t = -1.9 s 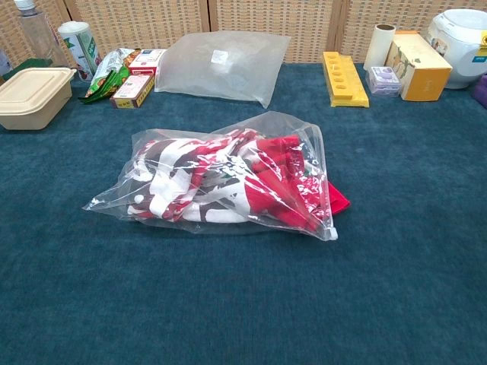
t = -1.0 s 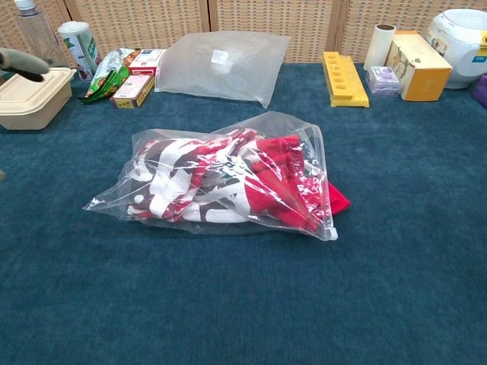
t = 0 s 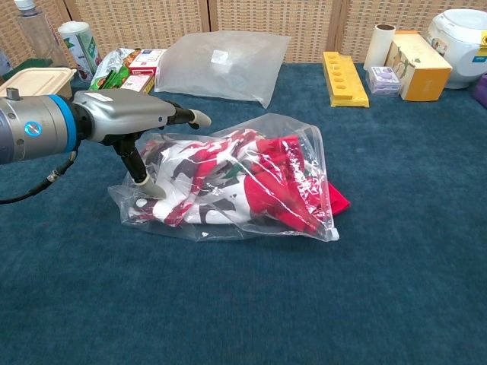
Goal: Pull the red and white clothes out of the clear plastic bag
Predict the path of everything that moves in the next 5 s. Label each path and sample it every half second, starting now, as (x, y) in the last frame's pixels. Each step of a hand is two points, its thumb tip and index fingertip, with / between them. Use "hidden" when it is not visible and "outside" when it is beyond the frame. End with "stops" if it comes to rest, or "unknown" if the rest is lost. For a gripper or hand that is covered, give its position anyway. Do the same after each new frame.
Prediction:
clear plastic zip bag: (231, 181) (247, 172) (282, 149) (288, 151) (281, 102) (293, 82) (305, 105) (317, 106) (335, 108) (345, 108) (348, 113)
red and white patterned clothes: (236, 180) (248, 174) (280, 155) (282, 152) (280, 113) (293, 92) (304, 113) (314, 114) (333, 117) (343, 116) (343, 120)
left robot hand: (164, 195)/(209, 124) (199, 185)/(222, 141) (240, 156)/(255, 106) (232, 148)/(250, 91) (221, 112)/(221, 50) (221, 93)/(217, 25) (224, 111)/(230, 37) (236, 113)/(241, 38) (256, 115)/(259, 40) (270, 114)/(269, 40) (287, 113)/(285, 42)
right robot hand: outside outside outside outside outside outside outside (485, 125)/(460, 75) (455, 130)/(423, 76) (429, 133)/(393, 76) (408, 130)/(380, 84)

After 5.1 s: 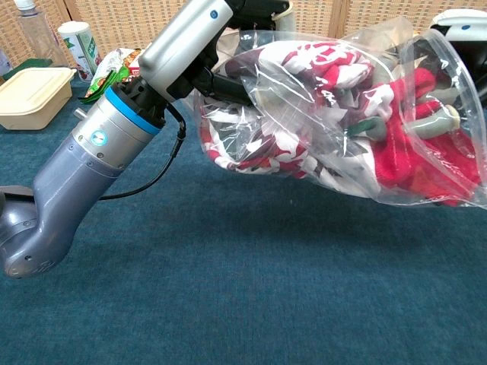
clear plastic zip bag: (348, 114) (348, 114) (353, 133) (364, 155) (369, 174) (371, 182) stops
red and white patterned clothes: (343, 120) (344, 122) (348, 141) (361, 164) (368, 179) (372, 186) stops
left robot hand: (291, 113)/(288, 42) (293, 113)/(289, 46) (283, 133)/(280, 76) (275, 143)/(303, 46) (207, 156)/(251, 70) (190, 163)/(233, 104) (228, 166)/(264, 122) (245, 164)/(291, 109) (253, 162)/(298, 117) (259, 163)/(287, 144) (257, 163)/(272, 154)
right robot hand: (403, 129)/(377, 85) (388, 116)/(379, 90) (393, 125)/(389, 103) (405, 149)/(398, 124) (411, 165)/(407, 139) (418, 171)/(415, 147) stops

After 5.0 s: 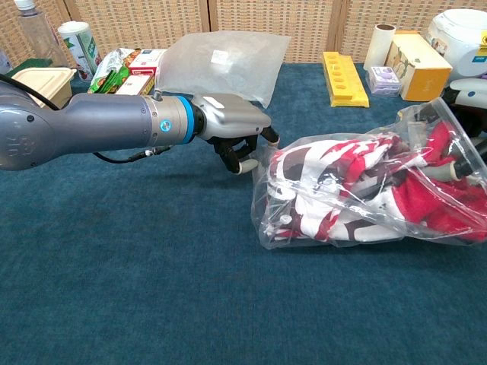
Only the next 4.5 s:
clear plastic zip bag: (372, 182) (371, 183) (366, 182) (332, 182) (218, 181) (122, 162) (129, 162) (150, 163) (149, 170) (149, 170)
red and white patterned clothes: (373, 187) (371, 188) (371, 187) (372, 187) (368, 193) (364, 189) (366, 191) (367, 192) (366, 196) (366, 196)
left robot hand: (257, 163)/(272, 154) (260, 162)/(266, 157) (254, 157)/(259, 152) (215, 151)/(220, 144) (121, 126)/(126, 120) (20, 110)/(24, 102) (16, 140)/(25, 117) (33, 157)/(61, 94) (0, 118)/(8, 58) outside
right robot hand: (421, 172)/(418, 148) (418, 172)/(415, 148) (419, 170)/(417, 147) (424, 165)/(424, 142) (413, 167)/(414, 143) (401, 160)/(403, 137) (407, 164)/(405, 141) (435, 159)/(404, 94) (485, 122)/(468, 62) outside

